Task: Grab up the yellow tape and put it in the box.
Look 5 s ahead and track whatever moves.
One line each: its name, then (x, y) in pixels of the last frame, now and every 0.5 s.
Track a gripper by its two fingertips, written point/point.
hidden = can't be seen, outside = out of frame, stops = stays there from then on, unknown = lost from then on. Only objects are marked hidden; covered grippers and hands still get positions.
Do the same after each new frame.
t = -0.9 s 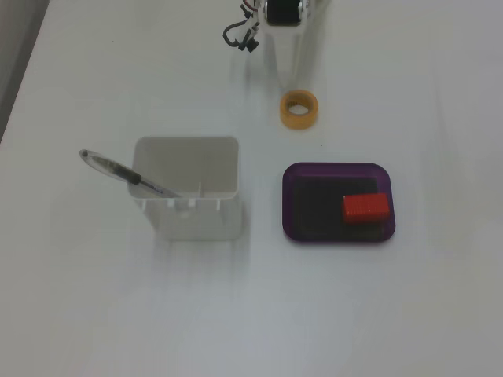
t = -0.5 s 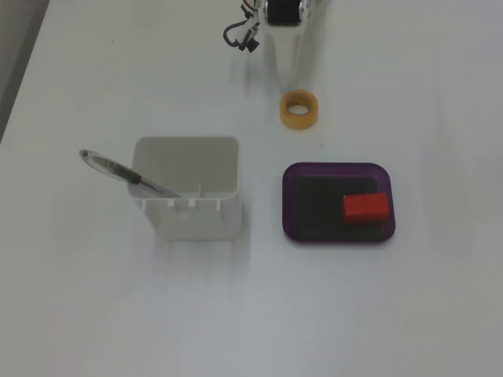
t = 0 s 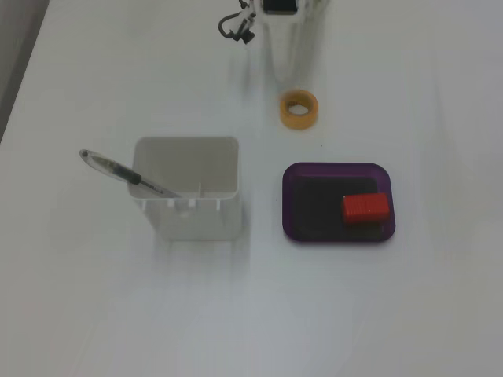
yellow tape roll: (299, 109) (299, 109) (299, 109) (299, 109) (296, 112) (296, 106) (348, 91) (365, 117) (334, 169) (332, 175) (322, 180)
gripper: (282, 71)/(282, 71) (280, 67)/(280, 67) (312, 68)/(315, 86) (311, 79)/(315, 99) (299, 91)/(301, 110) (298, 89)/(299, 99) (338, 87)/(338, 87) (357, 118)/(357, 118) (338, 162)/(338, 162) (326, 167)/(326, 168) (321, 172)/(321, 172)

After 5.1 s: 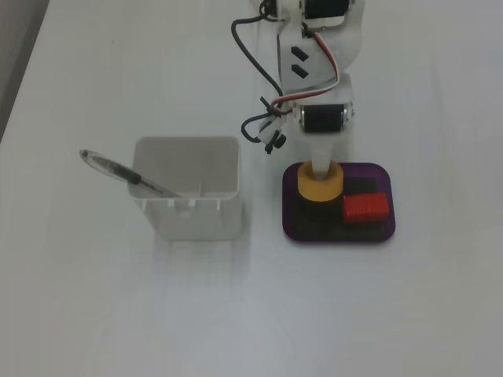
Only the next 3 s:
yellow tape roll: (320, 181) (315, 196) stops
gripper: (323, 172)/(323, 172) (321, 168)/(321, 170) (319, 156)/(319, 169) (317, 48)/(317, 52) (308, 77)/(311, 77) (306, 90)/(306, 93) (305, 85)/(305, 87)

